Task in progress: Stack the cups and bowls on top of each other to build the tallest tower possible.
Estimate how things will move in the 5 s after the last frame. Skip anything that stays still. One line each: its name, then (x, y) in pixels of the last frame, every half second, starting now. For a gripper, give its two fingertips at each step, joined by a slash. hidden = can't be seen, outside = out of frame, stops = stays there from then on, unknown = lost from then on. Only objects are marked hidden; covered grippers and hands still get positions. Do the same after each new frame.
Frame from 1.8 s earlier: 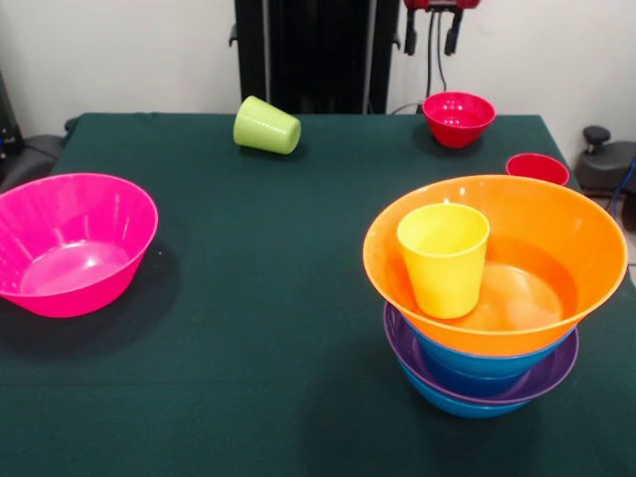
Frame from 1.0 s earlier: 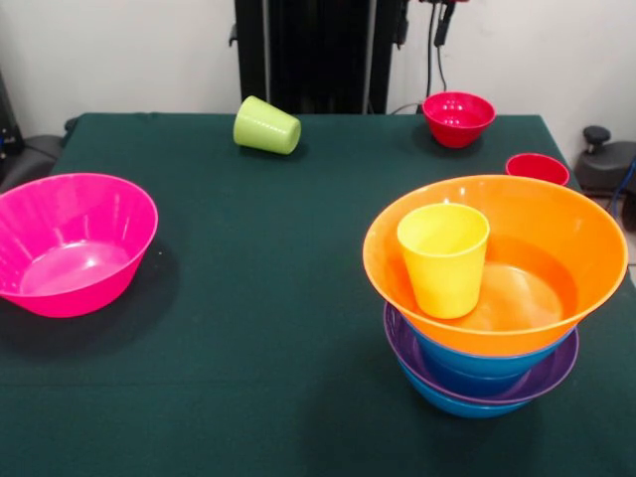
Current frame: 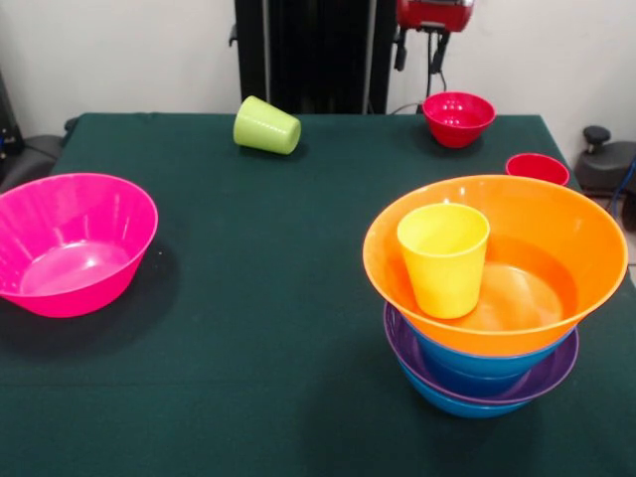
gripper: (434, 72)/(407, 69) (427, 81)/(401, 78) (418, 84)/(394, 80) (420, 89)/(396, 84) (420, 93)/(396, 88) (423, 95)/(399, 89) (438, 98)/(413, 92) (440, 100)/(416, 93) (444, 97)/(419, 90) (457, 77)/(430, 71) (462, 68)/(435, 62)

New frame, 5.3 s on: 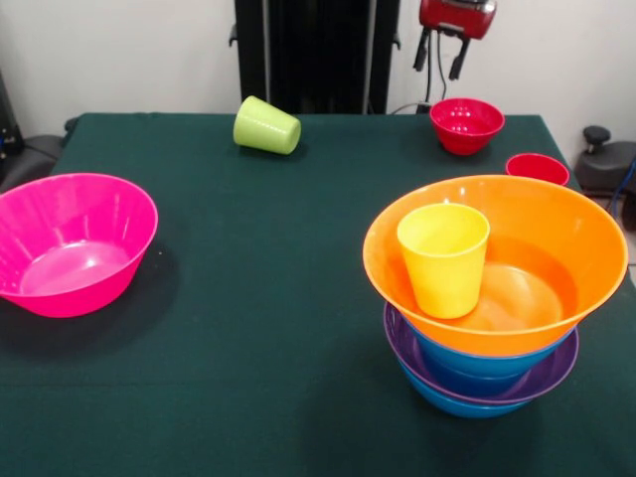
small red bowl: (467, 125) (467, 125) (467, 125) (467, 125) (467, 125) (457, 121) (441, 113) (441, 113) (450, 117) (463, 123) (468, 124)
gripper: (451, 80)/(425, 72) (437, 95)/(413, 88) (436, 96)/(411, 89) (442, 97)/(417, 89) (451, 105)/(425, 97) (444, 119)/(419, 111) (430, 125)/(406, 117) (429, 126)/(405, 118) (433, 126)/(408, 118) (442, 134)/(417, 126) (450, 142)/(435, 138)

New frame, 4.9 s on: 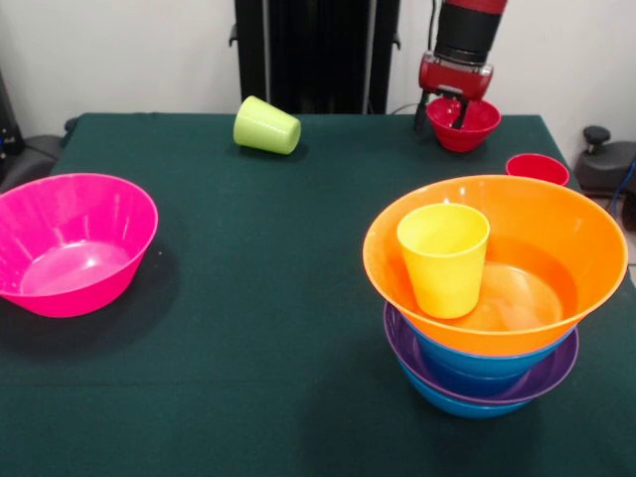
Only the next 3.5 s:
small red bowl: (463, 123) (479, 126) (483, 126) (493, 85) (490, 38) (486, 22) (481, 25) (460, 43)
gripper: (449, 139)/(423, 132) (451, 139)/(443, 137) (451, 139)/(444, 137) (460, 106)/(460, 106) (455, 48)/(455, 48) (447, 25)/(447, 25) (441, 27)/(441, 27) (418, 41)/(418, 41)

